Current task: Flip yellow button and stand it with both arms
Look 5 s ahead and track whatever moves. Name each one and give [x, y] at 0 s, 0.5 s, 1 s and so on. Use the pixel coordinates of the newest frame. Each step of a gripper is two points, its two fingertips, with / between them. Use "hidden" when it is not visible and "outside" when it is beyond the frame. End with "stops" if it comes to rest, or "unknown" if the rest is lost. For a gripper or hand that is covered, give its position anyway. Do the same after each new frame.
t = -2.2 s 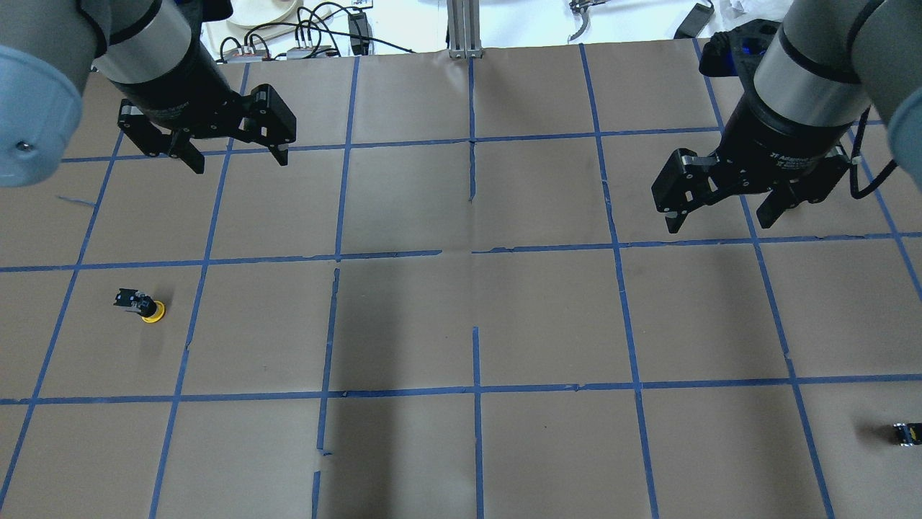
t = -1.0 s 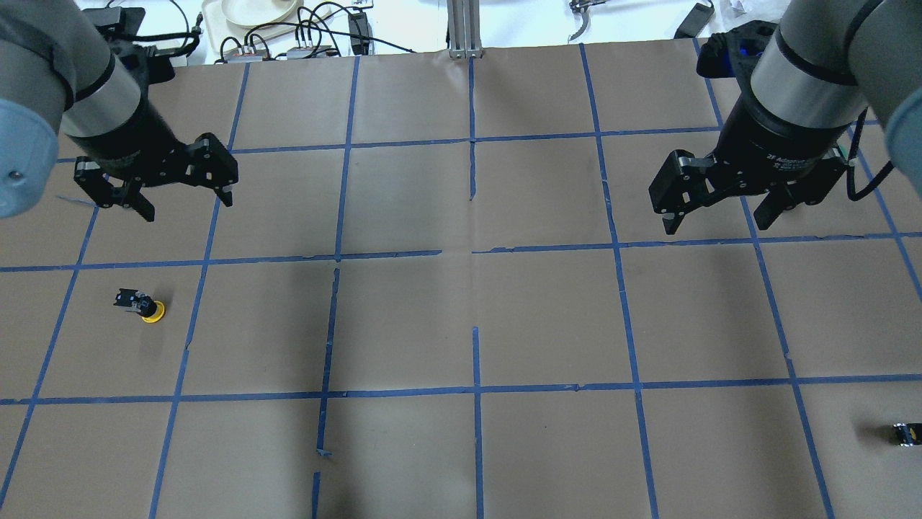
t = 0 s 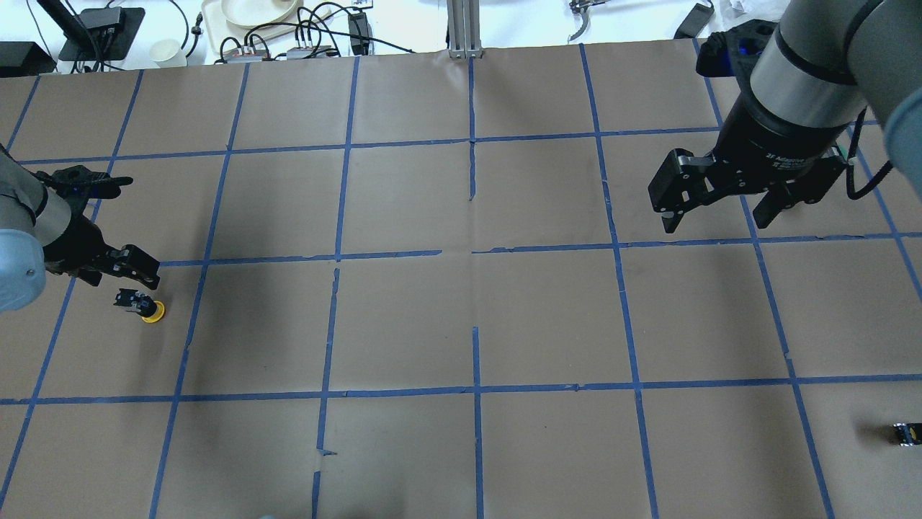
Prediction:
yellow push button: [140, 306] [140, 306] [140, 306] [140, 306] [139, 305] [158, 298] [239, 275] [358, 236] [455, 194] [511, 160] [524, 153]
robot's left gripper: [102, 280]/[156, 283] [98, 294]/[149, 296] [106, 298]/[154, 300] [120, 303]/[148, 304] [118, 301]/[144, 302] [128, 295]/[148, 296] [216, 277]/[229, 273] [344, 240]/[350, 230] [438, 206]/[436, 194] [495, 177]/[488, 165] [504, 174]/[496, 163]
robot's right gripper: [672, 226]/[757, 222] [672, 226]/[757, 222] [673, 225]/[758, 221] [676, 226]/[762, 222] [676, 223]/[762, 221] [675, 221]/[762, 220] [671, 217]/[757, 217] [637, 199]/[719, 216] [605, 139]/[666, 192] [580, 113]/[626, 178] [556, 85]/[593, 162]

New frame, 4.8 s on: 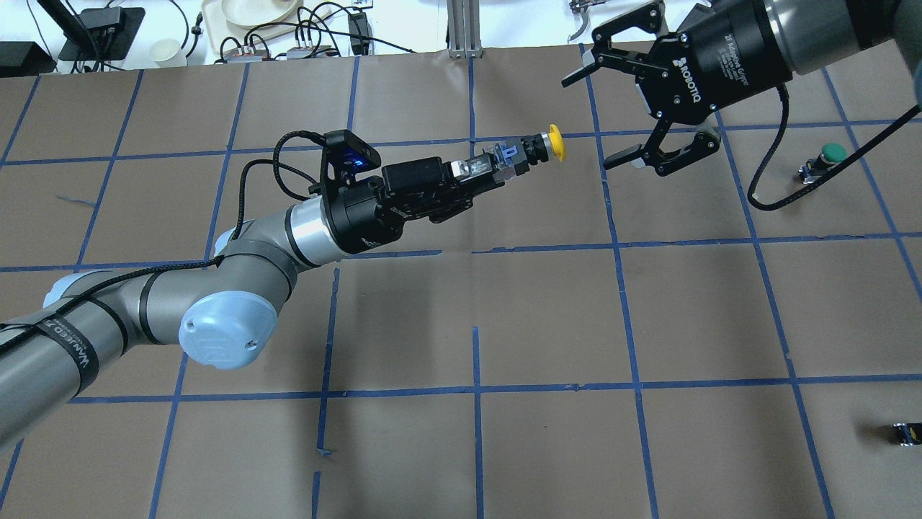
yellow push button: [524, 153] [524, 154] [524, 154] [524, 157] [525, 159] [529, 159] [572, 147] [704, 186] [787, 219] [846, 228] [874, 242]
robot's left gripper: [503, 174]/[495, 162] [504, 175]/[496, 163] [504, 176]/[496, 164] [504, 176]/[496, 164] [505, 177]/[496, 165] [503, 182]/[490, 162] [501, 191]/[486, 152] [468, 181]/[496, 132] [388, 152]/[435, 109] [301, 162]/[365, 138] [256, 156]/[326, 147]
robot's right gripper: [565, 90]/[604, 164] [544, 92]/[581, 168] [539, 117]/[575, 190] [538, 128]/[568, 193] [539, 147]/[554, 179] [540, 146]/[556, 178] [582, 131]/[598, 162] [711, 165]/[735, 184] [797, 205]/[822, 205] [861, 215]/[874, 202] [892, 238]/[898, 216]

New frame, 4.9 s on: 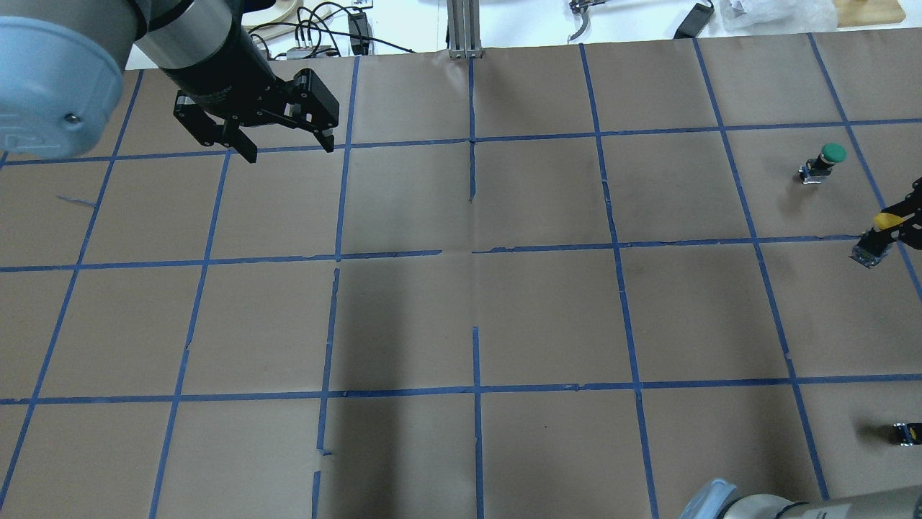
yellow push button: [876, 241] [860, 253] [863, 260] [865, 268] [862, 278] [862, 284] stops
robot's left gripper: [259, 157]/[328, 147] [239, 153]/[311, 148] [231, 156]/[305, 152] [222, 149]/[296, 145] stops
robot's right gripper: [891, 234]/[898, 213] [876, 252]/[877, 229] [892, 266]/[891, 242] [884, 268]/[882, 244] [881, 278]/[879, 254] [888, 290]/[886, 246] [919, 266]/outside [884, 223]/outside [758, 205]/[834, 200] [656, 240]/[742, 249] [659, 230]/[744, 245]

